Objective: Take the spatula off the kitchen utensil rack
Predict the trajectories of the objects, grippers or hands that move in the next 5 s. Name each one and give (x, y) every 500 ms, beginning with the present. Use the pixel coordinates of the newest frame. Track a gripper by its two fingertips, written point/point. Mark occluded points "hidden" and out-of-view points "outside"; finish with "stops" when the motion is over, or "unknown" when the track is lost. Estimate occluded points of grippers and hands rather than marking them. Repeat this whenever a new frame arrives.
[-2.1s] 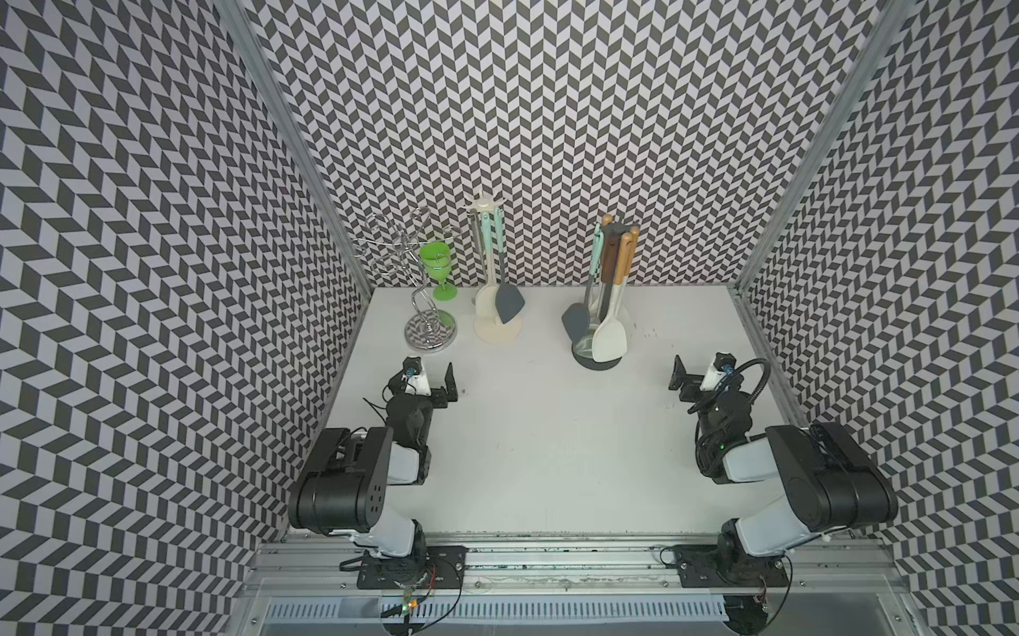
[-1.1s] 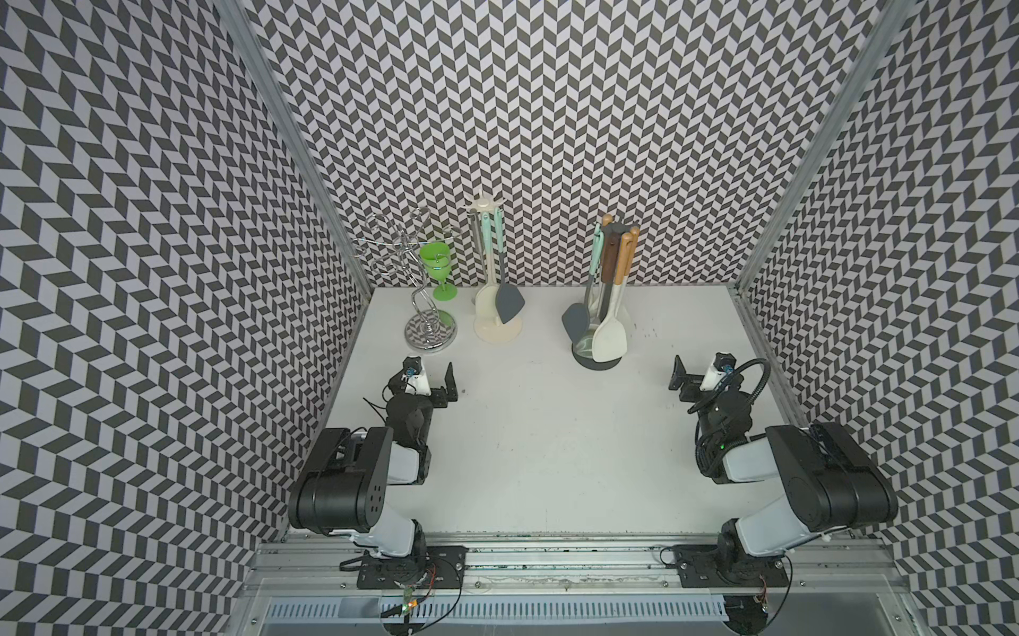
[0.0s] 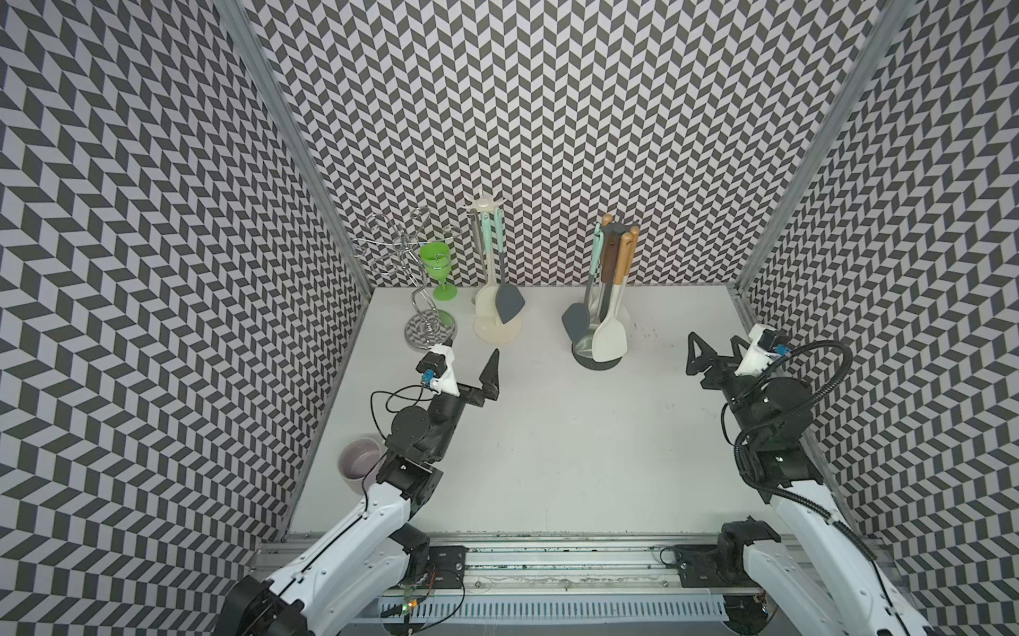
cream spatula with wooden handle: (615, 307) (615, 307) (615, 307) (615, 307) (615, 307) (613, 307) (612, 310) (619, 319) (616, 343) (587, 377) (575, 398)
left gripper: (447, 340)/(498, 348) (465, 359)/(500, 367) (474, 363)/(505, 359) (519, 377)/(550, 383) (531, 376)/(563, 388) (532, 374)/(564, 386) (529, 371)/(562, 385) (525, 368)/(558, 383) (524, 364)/(555, 379) (524, 357)/(553, 366) (527, 355)/(547, 358)
right gripper: (689, 332)/(734, 335) (696, 356)/(732, 364) (661, 340)/(690, 346) (621, 314)/(643, 315) (609, 297)/(625, 294) (608, 296)/(619, 294) (607, 298)/(617, 297) (615, 308)/(625, 306) (610, 330)/(620, 328) (576, 365)/(585, 360) (557, 390)/(567, 383)

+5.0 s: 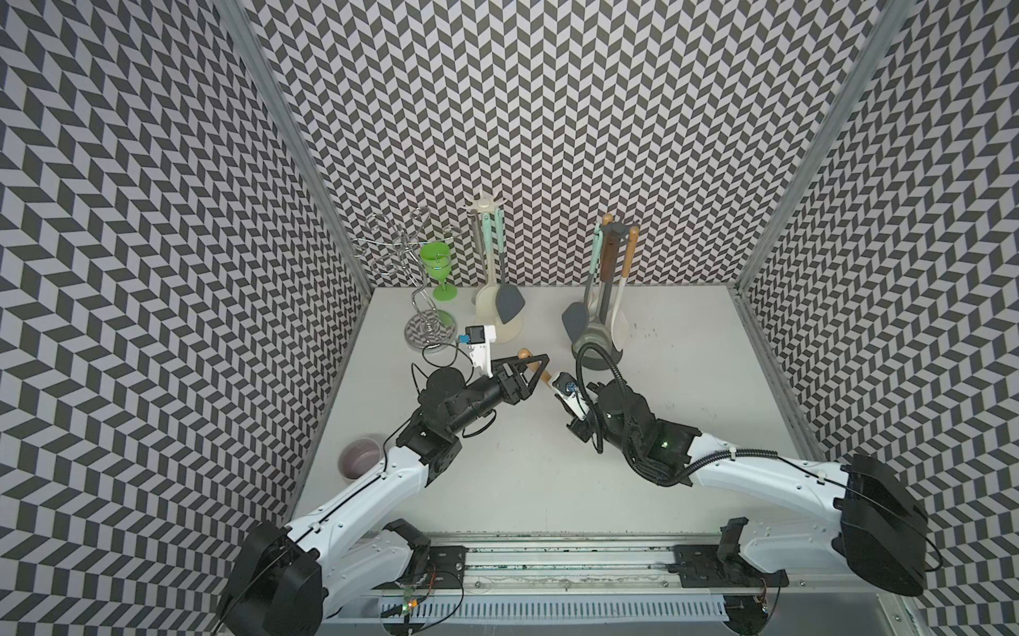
cream spatula with wooden handle: (575, 397) (574, 400) (592, 396) (615, 397) (629, 384) (640, 366) (686, 339) (684, 324) (704, 326) (719, 339) (727, 372)
left gripper: (527, 355)/(548, 358) (528, 356)/(538, 360) (536, 356)/(543, 361) (552, 363)/(561, 368) (558, 368)/(575, 378) (560, 372)/(586, 388) (545, 375)/(582, 398) (505, 376)/(544, 385) (493, 384)/(528, 385) stops
right gripper: (557, 390)/(567, 383) (554, 398)/(569, 386) (565, 390)/(595, 382) (584, 407)/(594, 384) (597, 401)/(599, 378) (607, 382)/(611, 370) (637, 355)/(642, 349) (651, 352)/(661, 349) (697, 354)/(709, 353) (720, 364)/(731, 360) (730, 393)/(743, 389)

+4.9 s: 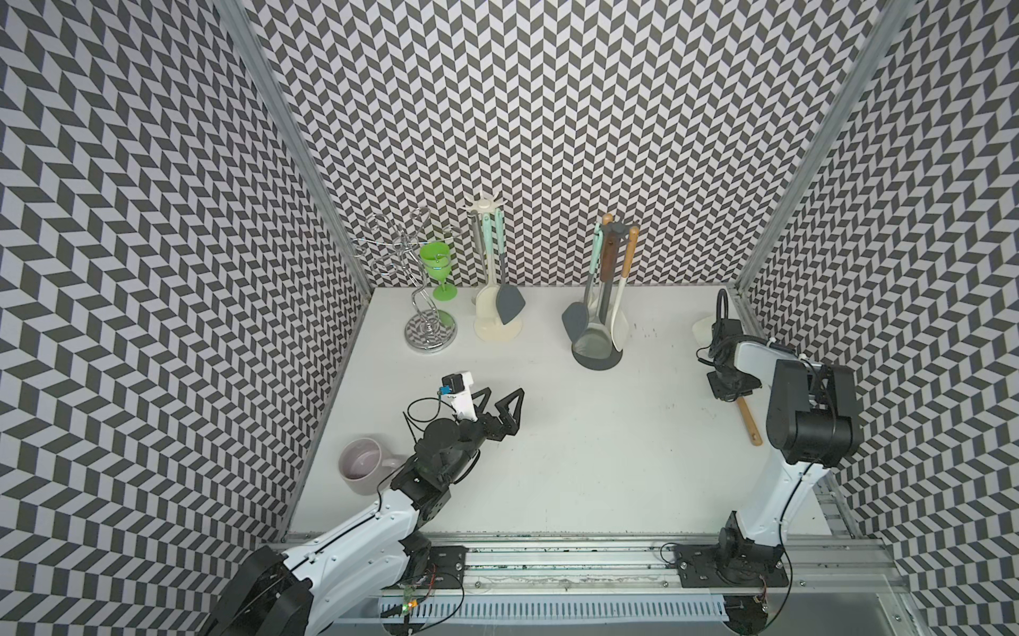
left gripper: (490, 388)/(524, 390) (490, 390)/(524, 390) (490, 390)/(524, 391) (490, 388)/(522, 391) (494, 389)/(526, 394) (505, 387)/(538, 396) (513, 385)/(548, 397) (519, 385)/(554, 398) stops
right gripper: (729, 391)/(742, 386) (737, 407)/(750, 402) (736, 409)/(753, 402) (718, 399)/(752, 396) (685, 361)/(714, 360) (658, 342)/(685, 344) (645, 321)/(671, 320) (633, 304)/(655, 297) (613, 295)/(632, 285) (613, 292)/(631, 282) (612, 283)/(625, 280)

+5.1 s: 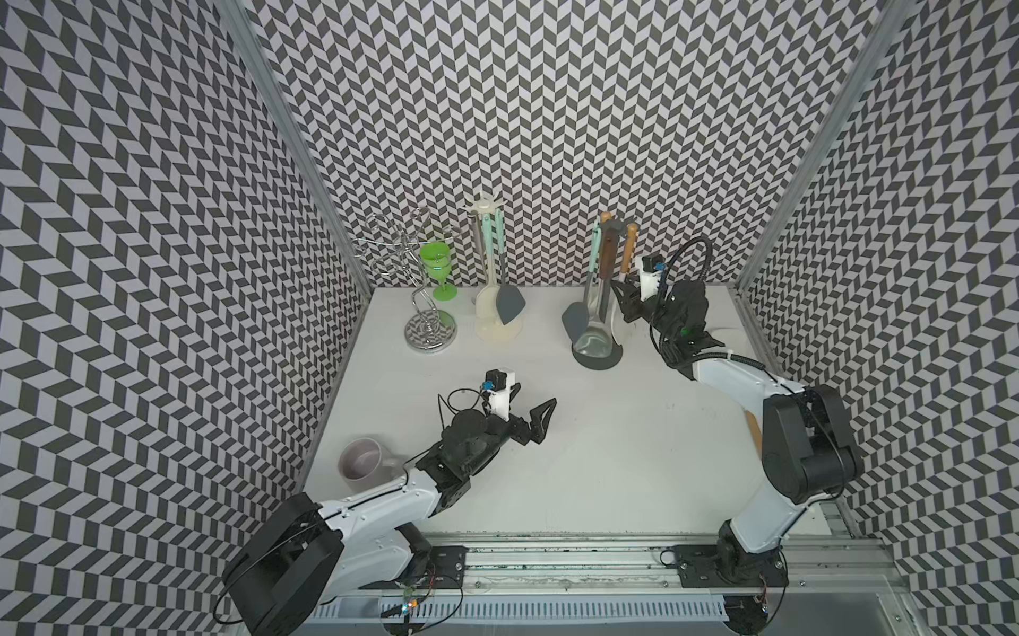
wide cream spatula with wooden handle: (621, 289) (616, 291) (632, 301) (640, 310) (645, 339) (586, 390) (578, 403) (571, 415) (568, 423) (562, 429) (578, 417)
left gripper: (521, 383)/(556, 399) (521, 383)/(556, 397) (522, 383)/(557, 399) (522, 383)/(557, 399) (517, 378)/(554, 394) (506, 377)/(541, 396) (511, 379)/(531, 391) (514, 380)/(521, 386) (509, 377)/(516, 382) (504, 369)/(511, 374) (522, 352)/(531, 356)
right gripper: (611, 281)/(624, 280) (611, 281)/(621, 278) (626, 291)/(637, 289) (634, 296)/(645, 294) (634, 326)/(645, 324) (570, 382)/(578, 374) (559, 398)/(569, 391) (546, 413)/(561, 403) (535, 414)/(561, 397) (550, 397)/(581, 394) (580, 393)/(593, 369)

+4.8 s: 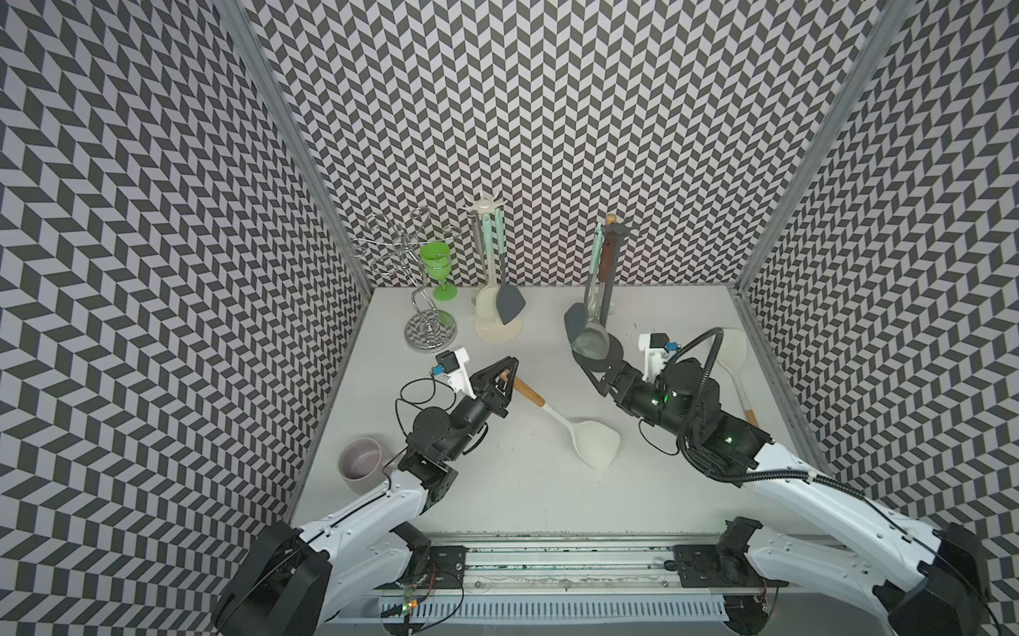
wide cream spatula with wooden handle: (570, 425) (591, 405) (586, 413) (606, 378) (649, 356) (694, 335) (702, 332) (708, 366) (712, 375) (716, 385) (717, 386)
left gripper: (511, 356)/(519, 361) (538, 345)/(548, 348) (535, 351)/(545, 356) (541, 364)/(549, 369) (541, 368)/(563, 380) (533, 379)/(568, 396) (519, 387)/(555, 401) stops
right gripper: (589, 374)/(613, 356) (567, 423)/(564, 388) (565, 412)/(564, 380) (583, 386)/(586, 370) (617, 368)/(620, 359) (660, 354)/(666, 347) (690, 355)/(701, 355) (705, 383)/(718, 382) (710, 392)/(723, 390) (715, 401)/(728, 397) (714, 400)/(732, 397)

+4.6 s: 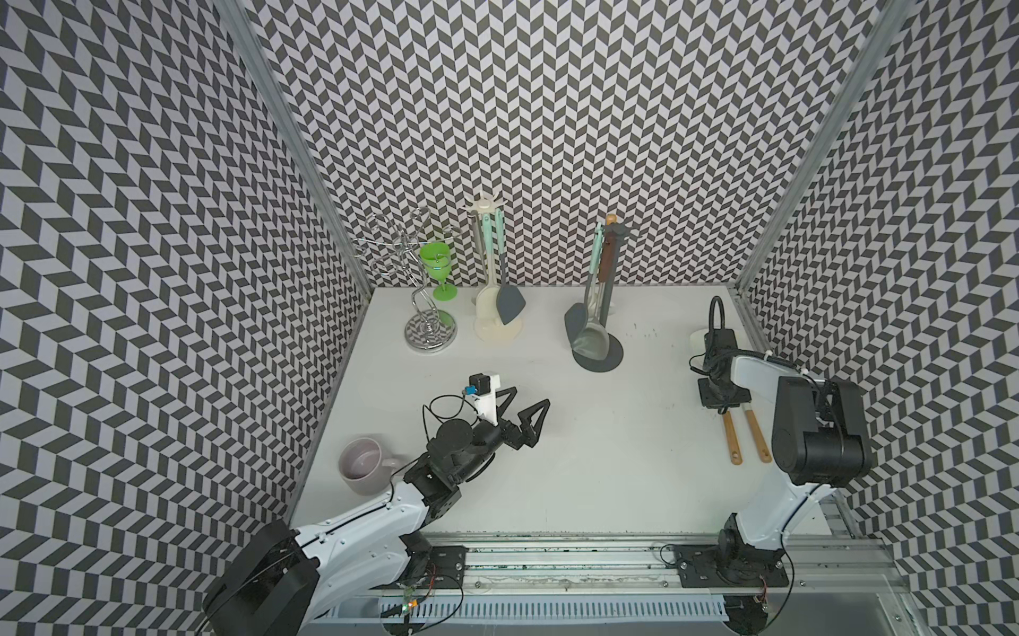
right gripper: (716, 402)/(729, 399) (713, 399)/(733, 396) (709, 396)/(736, 393) (707, 363)/(735, 362) (707, 354)/(736, 361) (704, 355)/(733, 367) (686, 356)/(709, 361) (651, 334)/(666, 332) (631, 320)/(635, 316) (608, 337)/(613, 334) (597, 337)/(602, 334)

